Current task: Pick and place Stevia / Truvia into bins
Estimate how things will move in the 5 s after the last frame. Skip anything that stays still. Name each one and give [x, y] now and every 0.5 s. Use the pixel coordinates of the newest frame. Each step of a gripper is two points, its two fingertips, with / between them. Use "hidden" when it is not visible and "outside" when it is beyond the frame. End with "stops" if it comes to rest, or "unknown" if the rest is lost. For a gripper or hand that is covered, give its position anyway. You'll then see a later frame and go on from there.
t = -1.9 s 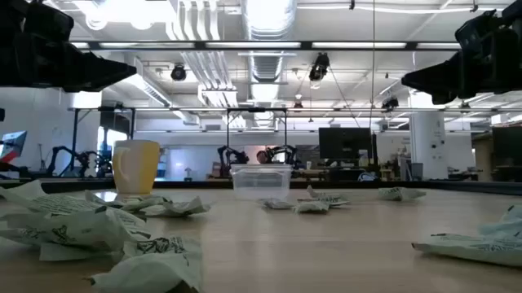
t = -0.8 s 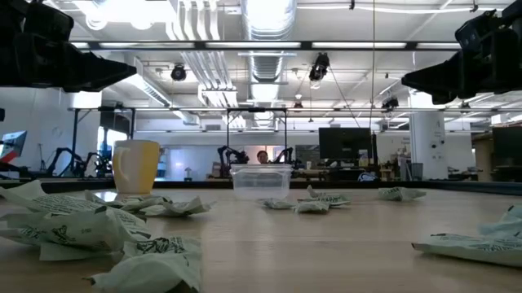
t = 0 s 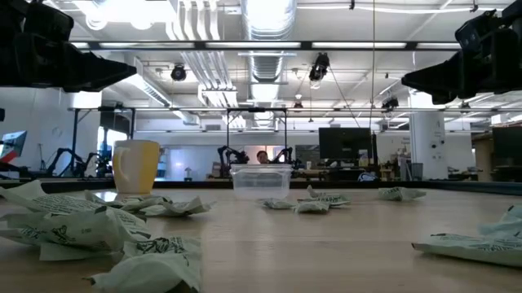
robot's left gripper: [134, 84]/[127, 83] [134, 84]/[127, 83] [135, 76]/[128, 74] [134, 48]/[128, 41] [137, 60]/[128, 49] [144, 59]/[138, 51] [148, 63]/[141, 56] [150, 67]/[144, 59] [153, 84]/[146, 78] [155, 94]/[149, 90] [156, 92]/[151, 88]
robot's right gripper: [404, 80]/[402, 82] [404, 80]/[402, 82] [404, 80]/[402, 82] [404, 79]/[401, 82] [404, 78]/[401, 81] [408, 50]/[405, 55] outside/[419, 1] outside [397, 111]/[394, 112] [410, 158]/[406, 157] [420, 188]/[410, 182]

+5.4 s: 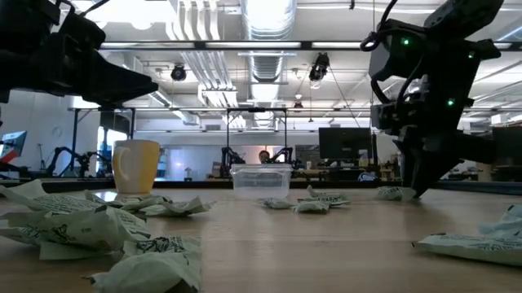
pale green sweetener packet: [401, 194] [396, 187] [310, 107] [283, 127] [258, 141] [260, 170] [261, 188] stops
pale green sweetener packet: [149, 201] [149, 201] [149, 201] [149, 201] [149, 201] [149, 201] [149, 201] [149, 201] [149, 201] [146, 199] [176, 170]
robot's left gripper: [157, 88]/[152, 83] [158, 89]/[153, 84] [161, 87]/[156, 82] [163, 87]/[159, 82] [164, 86]/[160, 81] [166, 99]/[162, 95] [158, 120]/[148, 111] [171, 166]/[164, 162] [169, 194]/[165, 198] [149, 194]/[145, 198] [170, 181]/[170, 181]
robot's right gripper: [414, 196]/[407, 190] [409, 191]/[408, 190] [316, 117]/[316, 117] [271, 117]/[271, 117] [268, 148]/[268, 148] [266, 147]/[266, 147] [279, 132]/[279, 129] [326, 128]/[324, 126] [357, 106]/[354, 106] [364, 89]/[362, 90] [364, 90]/[362, 90]

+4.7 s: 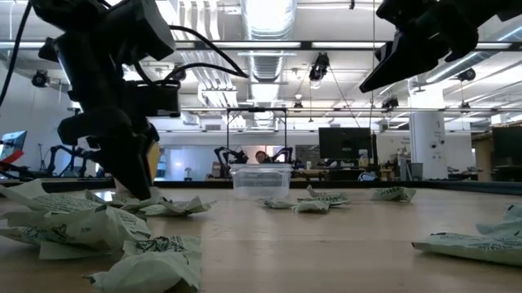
pale green sweetener packet: [393, 194] [393, 194] [393, 194] [393, 194] [393, 194] [393, 194] [393, 194] [387, 189] [355, 164] [303, 138] [271, 137]
pale green sweetener packet: [144, 197] [197, 151] [251, 127] [259, 156] [259, 168] [260, 180] [260, 185] stops
robot's left gripper: [149, 195]/[147, 196] [213, 145]/[213, 145] [257, 125]/[257, 125] [274, 149]/[275, 151] [264, 131]/[267, 137] [250, 122]/[251, 125] [246, 117]/[244, 120] [246, 118]/[244, 121] [235, 129]/[233, 132] [190, 159]/[182, 159] [141, 173]/[128, 172]
robot's right gripper: [364, 89]/[362, 90] [366, 93]/[364, 94] [370, 103]/[368, 103] [374, 110]/[372, 110] [385, 130]/[382, 131] [393, 165]/[389, 164] [382, 194]/[377, 190] [376, 196]/[375, 195] [331, 153]/[331, 153] [278, 96]/[278, 96] [249, 147]/[249, 147]

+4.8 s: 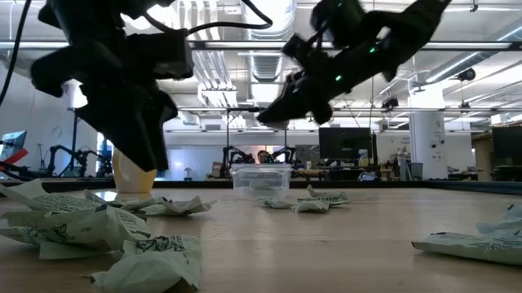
pale green sweetener packet: [272, 123] [269, 159] [268, 184] stops
pale green sweetener packet: [140, 204] [140, 204] [140, 204] [140, 204] [155, 185] [192, 148] [242, 118] [258, 150] [269, 185] stops
robot's left gripper: [162, 168]/[151, 168] [129, 176]/[113, 176] [155, 171]/[142, 174] [161, 196]/[149, 203] [154, 199]/[153, 199] [203, 141]/[203, 141] [248, 121]/[249, 121] [256, 132]/[256, 133] [253, 126]/[255, 131] [221, 116]/[220, 118] [197, 101]/[190, 101]
robot's right gripper: [257, 122]/[257, 122] [256, 153]/[256, 151] [263, 150]/[262, 147] [268, 138]/[266, 135] [281, 141]/[278, 138] [324, 154]/[322, 153] [350, 168]/[347, 167] [362, 153]/[360, 153] [353, 160]/[351, 160] [327, 152]/[323, 153] [323, 179]/[319, 178]

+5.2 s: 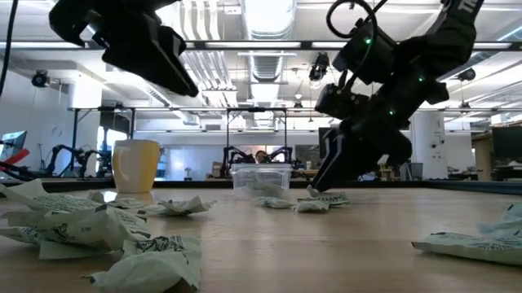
pale green sweetener packet: [325, 195] [326, 192] [322, 172] [292, 128] [277, 151] [262, 174] [256, 184] stops
pale green sweetener packet: [114, 201] [114, 201] [114, 201] [114, 201] [114, 201] [114, 201] [124, 195] [140, 185] [166, 159] [225, 130] [245, 130]
robot's left gripper: [195, 91]/[188, 90] [192, 91]/[185, 89] [186, 99]/[179, 98] [148, 143]/[140, 142] [131, 145]/[121, 144] [118, 169]/[109, 170] [130, 195]/[124, 200] [137, 198]/[134, 199] [178, 154]/[178, 155] [233, 123]/[233, 123] [249, 130]/[249, 130]
robot's right gripper: [317, 190]/[313, 187] [323, 198]/[320, 196] [323, 170]/[323, 170] [280, 126]/[280, 126] [263, 148]/[263, 147] [269, 137]/[270, 134] [281, 119]/[281, 117] [284, 124]/[284, 121] [344, 163]/[342, 160] [360, 169]/[358, 168] [366, 171]/[364, 170]

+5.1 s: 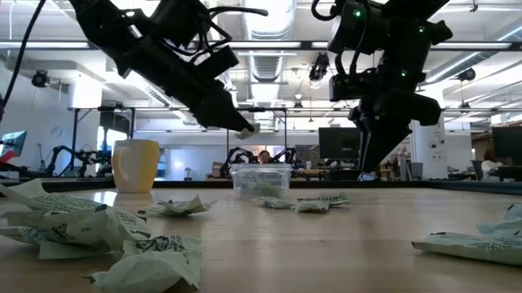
pale green sweetener packet: [248, 131] [254, 177] stops
pale green sweetener packet: [323, 200] [323, 200] [323, 200] [323, 200] [323, 200] [324, 193] [329, 163] [276, 133] [262, 147] [264, 177] [264, 177]
robot's left gripper: [250, 129]/[250, 130] [250, 126]/[254, 130] [219, 121]/[219, 123] [197, 131]/[195, 132] [196, 131]/[194, 132] [195, 131]/[193, 132] [190, 135]/[188, 135] [170, 152]/[166, 151] [155, 153]/[146, 151] [111, 165]/[95, 158] [58, 191]/[26, 189]
robot's right gripper: [366, 171]/[364, 170] [355, 175]/[353, 175] [338, 175]/[332, 177] [341, 193]/[332, 196] [342, 201]/[334, 203] [343, 205]/[342, 205] [333, 150]/[333, 150] [277, 129]/[277, 129] [271, 143]/[271, 142] [275, 140]/[277, 136] [281, 142]/[282, 139]

